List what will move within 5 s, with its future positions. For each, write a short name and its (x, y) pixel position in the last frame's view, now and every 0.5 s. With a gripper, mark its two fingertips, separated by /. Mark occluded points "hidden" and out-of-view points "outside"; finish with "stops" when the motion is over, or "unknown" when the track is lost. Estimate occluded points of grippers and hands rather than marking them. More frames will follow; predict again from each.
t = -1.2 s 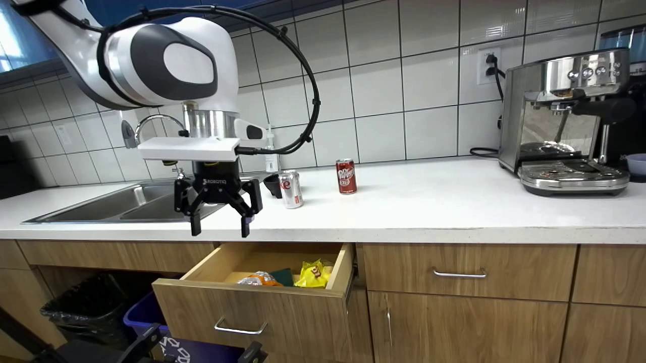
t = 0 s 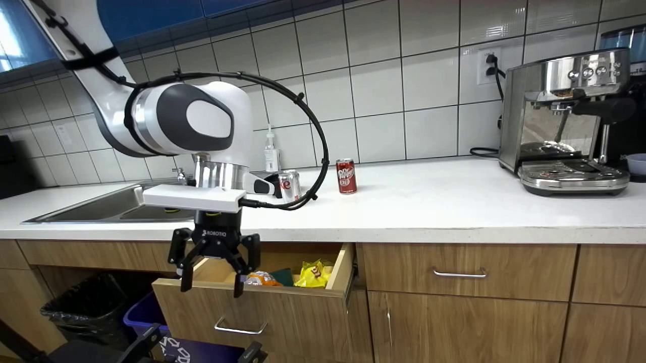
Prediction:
wooden drawer with metal handle: (259, 302) (259, 302) (259, 302) (260, 301) (263, 296) (265, 294) (267, 292) (268, 290) (270, 287) (272, 285) (275, 282)
gripper: (237, 294)/(188, 290) (240, 321)/(191, 317) (256, 325)/(209, 326) (263, 324)/(218, 327) (266, 314)/(225, 315) (271, 305)/(232, 305) (275, 299)/(237, 298) (276, 292)/(238, 292) (278, 285)/(241, 284) (281, 280)/(245, 280) (289, 272)/(253, 272)

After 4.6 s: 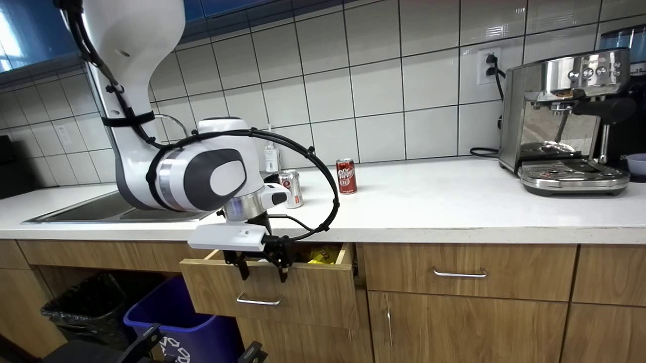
wooden drawer with metal handle: (273, 284) (276, 281) (281, 276) stops
gripper: (283, 279)/(246, 279) (290, 270)/(255, 270) (296, 262)/(263, 261) (298, 258)/(265, 258) (292, 258)/(258, 256) (280, 262)/(245, 260) (275, 251)/(239, 250) (274, 232)/(239, 231) (268, 224)/(232, 222) stops

